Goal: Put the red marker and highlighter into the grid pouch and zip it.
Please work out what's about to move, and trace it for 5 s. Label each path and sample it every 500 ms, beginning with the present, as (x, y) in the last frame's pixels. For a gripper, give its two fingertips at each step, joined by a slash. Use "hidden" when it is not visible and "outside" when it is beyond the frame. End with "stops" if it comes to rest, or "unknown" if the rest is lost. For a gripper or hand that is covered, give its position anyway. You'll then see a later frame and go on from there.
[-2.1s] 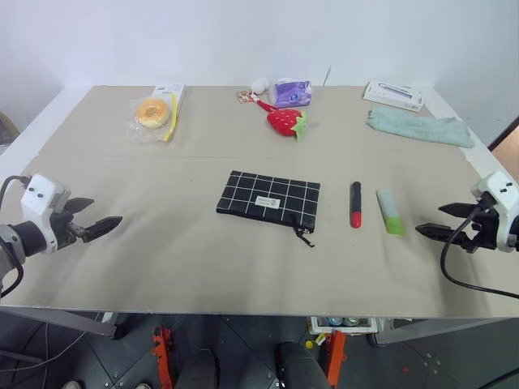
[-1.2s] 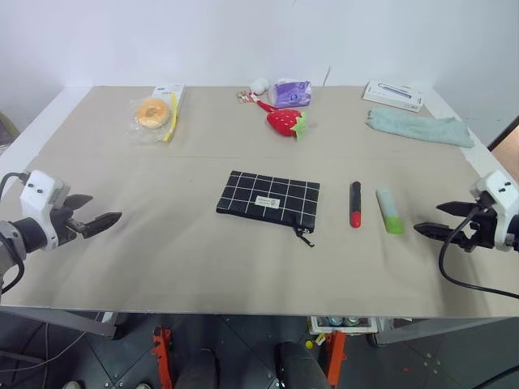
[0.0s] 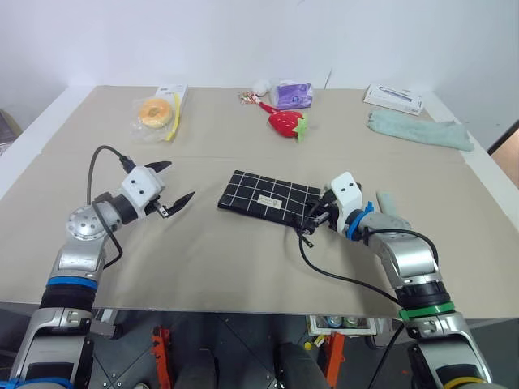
black grid pouch: (270, 200) (269, 203) (268, 204) (269, 205) (271, 218) (276, 239) (272, 231) stops
left gripper: (172, 163)/(195, 192) (212, 211)/(215, 182) (217, 203)/(218, 176) (224, 205)/(227, 197) (227, 224)/(230, 221) (229, 256)/(231, 255) (228, 246)/(230, 243) (229, 248)/(230, 246) (224, 245)/(228, 232) (222, 247)/(231, 216) (227, 237)/(237, 212)
right gripper: (306, 202)/(295, 218) (305, 216)/(300, 217) (303, 215)/(301, 212) (303, 215)/(300, 212) (298, 213)/(296, 212) (292, 212)/(289, 211) (299, 222)/(296, 224) (305, 232)/(302, 230) stops

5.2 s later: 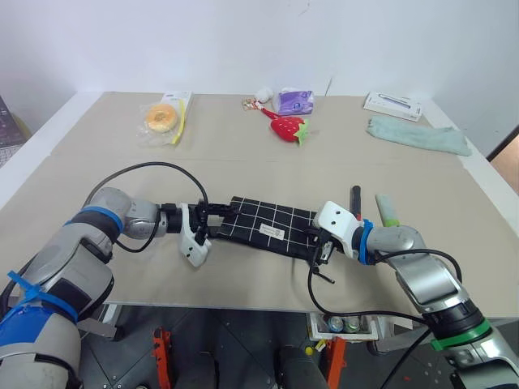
black grid pouch: (269, 229) (268, 229) (275, 249) (268, 235) (261, 219) (264, 214) (265, 213) (266, 212) (268, 208) (271, 203) (272, 196)
left gripper: (230, 233)/(240, 211) (230, 229)/(234, 223) (232, 242)/(235, 239) (226, 236)/(229, 233) (221, 229)/(223, 226) (226, 228)/(228, 226) (228, 229)/(230, 226) (228, 227)/(230, 224) (231, 221)/(233, 217) (234, 214)/(235, 211) (234, 205)/(236, 202)
right gripper: (306, 232)/(303, 230) (304, 232)/(302, 230) (300, 227)/(298, 226) (294, 213)/(291, 215) (315, 194)/(306, 204) (312, 224)/(300, 234) (311, 234)/(305, 239) (308, 231)/(304, 234) (321, 207)/(307, 213) (333, 183)/(311, 192) (347, 184)/(320, 191)

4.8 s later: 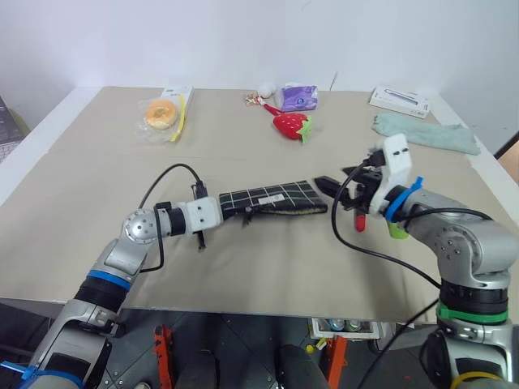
black grid pouch: (272, 200) (272, 190) (272, 190) (278, 189) (278, 189) (278, 190) (277, 190) (278, 191) (280, 191) stops
red and black marker: (360, 208) (360, 207) (360, 207) (347, 173) hidden hidden hidden hidden (293, 192) stops
green highlighter: (394, 216) hidden hidden (393, 215) hidden hidden hidden hidden (394, 214) (386, 201) (358, 163)
left gripper: (235, 210)/(237, 207) (233, 198)/(234, 194) (232, 198)/(234, 194) (236, 192)/(238, 190) (237, 194)/(239, 192) (239, 196)/(240, 194) (240, 198)/(242, 195) (241, 198)/(242, 197) (240, 191)/(242, 193) stops
right gripper: (341, 169)/(313, 179) (357, 207)/(331, 210) (354, 215)/(339, 215) (357, 176)/(349, 186) (329, 179)/(324, 190) (295, 185)/(292, 192) (261, 192)/(259, 195) (288, 172)/(278, 190) (389, 148)/(360, 172) (398, 203)/(373, 211) (372, 165)/(359, 179)

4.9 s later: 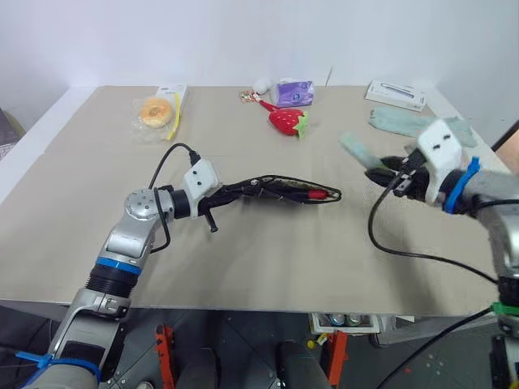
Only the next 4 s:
black grid pouch: (283, 190) (284, 190) (285, 192) (287, 194) (288, 196) (289, 195) (290, 192) (289, 191) (285, 211)
green highlighter: (365, 156) (332, 190) hidden hidden hidden hidden hidden hidden hidden
left gripper: (241, 190)/(243, 192) (242, 190)/(245, 193) (244, 191)/(246, 193) (245, 192)/(248, 194) (247, 193)/(249, 195) (247, 193)/(250, 195) (248, 193)/(250, 195) (248, 192)/(253, 200) (247, 187)/(258, 220)
right gripper: (379, 160)/(364, 173) (346, 185)/(337, 203) (322, 186)/(315, 206) (297, 181)/(291, 204) (273, 177)/(266, 202) (282, 184)/(279, 190) (313, 180)/(311, 185) (369, 171)/(363, 178) (391, 151)/(365, 174)

